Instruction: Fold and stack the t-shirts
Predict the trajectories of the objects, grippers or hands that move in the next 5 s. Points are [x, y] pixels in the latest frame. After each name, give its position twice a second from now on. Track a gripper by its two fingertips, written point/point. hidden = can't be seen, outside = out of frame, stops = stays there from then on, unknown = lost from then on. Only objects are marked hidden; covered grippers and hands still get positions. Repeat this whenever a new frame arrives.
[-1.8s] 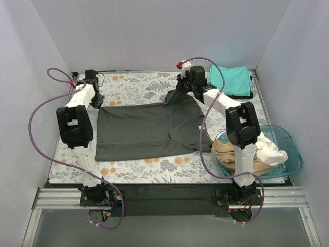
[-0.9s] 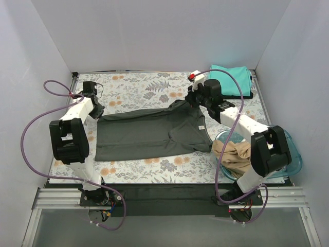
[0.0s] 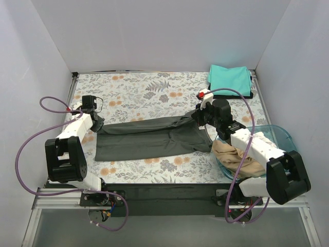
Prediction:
dark grey t-shirt: [154, 138] [154, 138] [154, 138] [155, 138] [157, 135] [165, 129] [167, 128] stops
robot's left gripper: [99, 129]/[100, 128] [94, 143]/[100, 130] [101, 133]/[108, 117] [114, 140]/[125, 127] [125, 149]/[137, 136] [160, 158]/[174, 149] [168, 156]/[185, 149] [154, 159]/[170, 153] [139, 173]/[154, 167] [145, 174]/[151, 172] [147, 172]/[148, 172]
robot's right gripper: [192, 115]/[192, 115] [192, 132]/[196, 130] [185, 131]/[197, 126] [177, 130]/[190, 130] [170, 107]/[182, 108] [155, 93]/[165, 92] [153, 92]/[164, 90] [160, 76]/[175, 70] [177, 139]/[190, 135] [177, 168]/[188, 162] [179, 176]/[188, 171]

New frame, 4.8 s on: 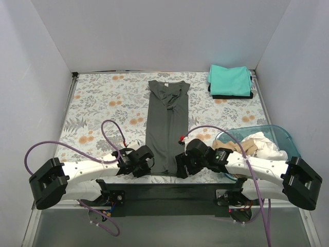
dark grey t-shirt: [168, 128] [168, 129] [169, 132] [169, 133] [170, 125] [170, 121] [170, 117] stops
robot's left gripper: [147, 173]/[149, 172] [148, 172]/[148, 172] [147, 176]/[148, 176] [148, 174]/[149, 173] [154, 151]/[155, 151] [156, 130]/[157, 129] [156, 120]/[157, 120] [155, 116]/[156, 116] [149, 119]/[162, 112] [140, 129]/[155, 121] [137, 147]/[151, 137]
robot's right gripper: [177, 175]/[187, 170] [180, 174]/[185, 172] [186, 179]/[186, 179] [184, 175]/[184, 175] [180, 153]/[180, 153] [183, 132]/[183, 132] [185, 121]/[185, 121] [186, 117]/[186, 117] [178, 116]/[192, 114] [188, 124]/[203, 121] [185, 138]/[198, 134]

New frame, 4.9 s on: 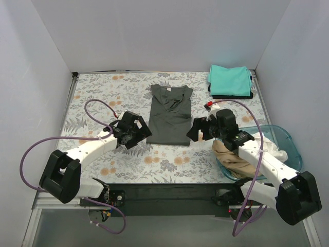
dark grey t-shirt: [170, 115] [170, 115] [170, 115] [170, 115] [170, 115] [169, 123] [167, 136] [166, 135] [166, 130] [166, 128] [166, 125]
robot's left gripper: [137, 144]/[151, 134] [142, 146]/[150, 141] [148, 142]/[149, 141] [148, 142]/[148, 142] [148, 142]/[148, 142] [143, 152]/[144, 151] [140, 161]/[141, 160] [140, 147]/[140, 146] [142, 127]/[143, 127] [143, 115]/[143, 114] [146, 105]/[147, 104]
robot's right gripper: [187, 134]/[200, 130] [180, 148]/[193, 143] [182, 147]/[192, 142] [183, 146]/[189, 143] [186, 146]/[190, 144] [184, 153]/[184, 153] [184, 170]/[184, 170] [185, 153]/[185, 153] [188, 136]/[188, 136] [188, 126]/[188, 126] [190, 119]/[190, 119]

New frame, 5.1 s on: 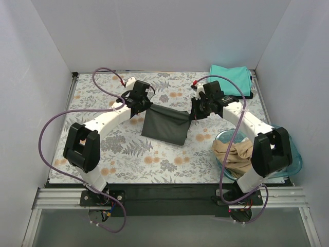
dark grey t-shirt: [166, 125] [168, 122] [169, 121] [169, 121] [168, 123] [166, 126] [166, 126] [166, 126] [161, 125] [176, 117] [200, 99]
robot's left gripper: [147, 104]/[147, 104] [150, 102]/[150, 102] [142, 104]/[156, 96] [149, 117]/[161, 108] [149, 134]/[160, 124] [139, 135]/[151, 126] [126, 135]/[139, 124] [125, 139]/[139, 128] [125, 141]/[139, 130] [121, 142]/[135, 131] [115, 143]/[129, 130]
robot's right gripper: [190, 118]/[190, 118] [191, 114]/[191, 114] [185, 107]/[198, 106] [171, 128]/[179, 125] [174, 138]/[183, 137] [180, 129]/[191, 126] [183, 123]/[194, 122] [181, 126]/[188, 126] [176, 125]/[176, 125] [194, 111]/[194, 111] [214, 86]/[214, 86]

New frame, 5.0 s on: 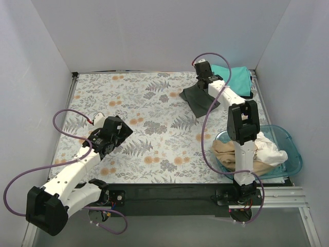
dark grey t-shirt: [200, 99] [201, 89] [205, 83] [211, 78] [218, 71] [221, 67] [223, 70] [228, 75] [230, 77] stops
robot's left gripper: [116, 143]/[129, 130] [114, 142]/[128, 129] [114, 141]/[128, 128] [114, 141]/[128, 128] [114, 140]/[128, 127] [115, 140]/[128, 127] [115, 140]/[128, 127] [115, 140]/[129, 127] [115, 140]/[129, 127] [116, 138]/[130, 125] [115, 134]/[128, 121]
robot's right gripper: [214, 87]/[214, 87] [214, 76]/[214, 76] [221, 70]/[221, 70] [222, 68]/[222, 68] [228, 60]/[228, 60] [230, 56]/[230, 56] [234, 63]/[234, 63] [241, 72]/[241, 72] [245, 74]/[246, 74] [243, 72]/[259, 72] [238, 65]/[257, 67]

